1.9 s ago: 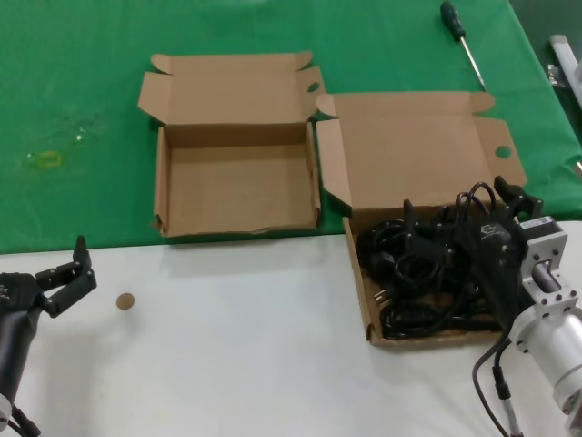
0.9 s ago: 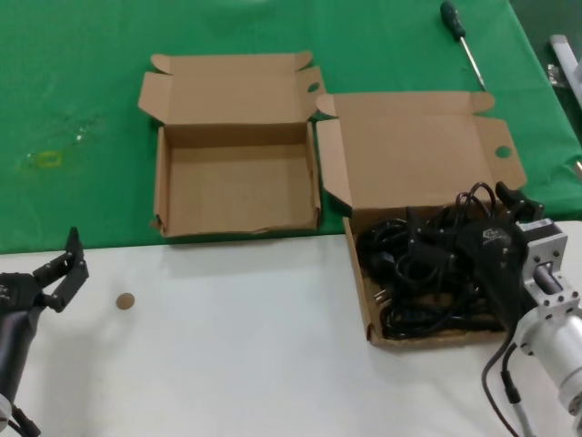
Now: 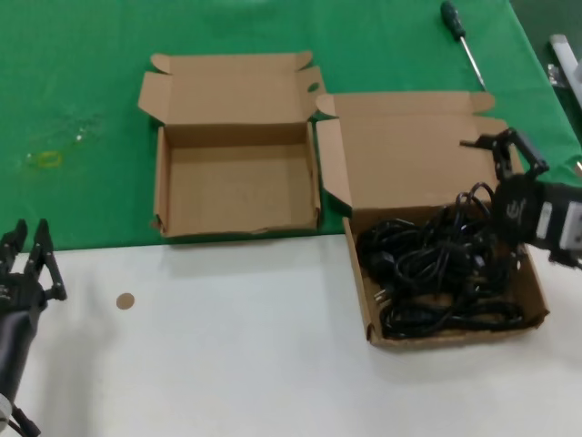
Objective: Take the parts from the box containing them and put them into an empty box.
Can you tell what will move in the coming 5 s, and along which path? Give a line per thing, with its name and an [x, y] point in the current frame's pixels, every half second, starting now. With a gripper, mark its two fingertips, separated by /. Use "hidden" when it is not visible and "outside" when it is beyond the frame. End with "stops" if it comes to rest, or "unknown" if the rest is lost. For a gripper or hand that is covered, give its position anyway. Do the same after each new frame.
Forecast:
bundled black power cord: [438, 244] [438, 244] [437, 243] [435, 243] [434, 241] [432, 238] [413, 197] [365, 144] [275, 149] [239, 153] [244, 164]
robot's right gripper: [443, 242]/[465, 148] [460, 270]/[436, 187] [453, 258]/[423, 188] [448, 256]/[426, 203] [450, 255]/[438, 223] [448, 250]/[444, 235] [445, 202]/[444, 187] [371, 150]/[370, 134] [276, 157]/[275, 141] [251, 161]/[250, 147] [255, 168]/[253, 152]

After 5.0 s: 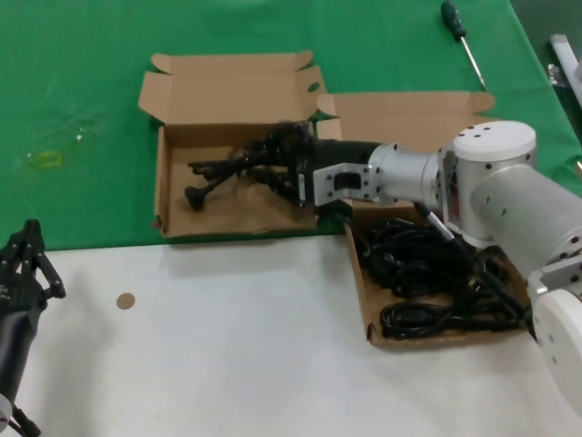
robot's left gripper: [31, 226]/[39, 226] [31, 226]/[39, 226] [31, 226]/[39, 226] [29, 226]/[41, 226] [13, 230]/[55, 227] outside/[69, 231] outside/[81, 236] stops
robot's right gripper: [255, 168]/[253, 152] [259, 171]/[257, 139] [293, 164]/[295, 100] [301, 175]/[310, 97] [310, 187]/[342, 109] [328, 195]/[379, 127] [355, 202]/[423, 149] [391, 206]/[473, 173] [412, 208]/[499, 186] stops

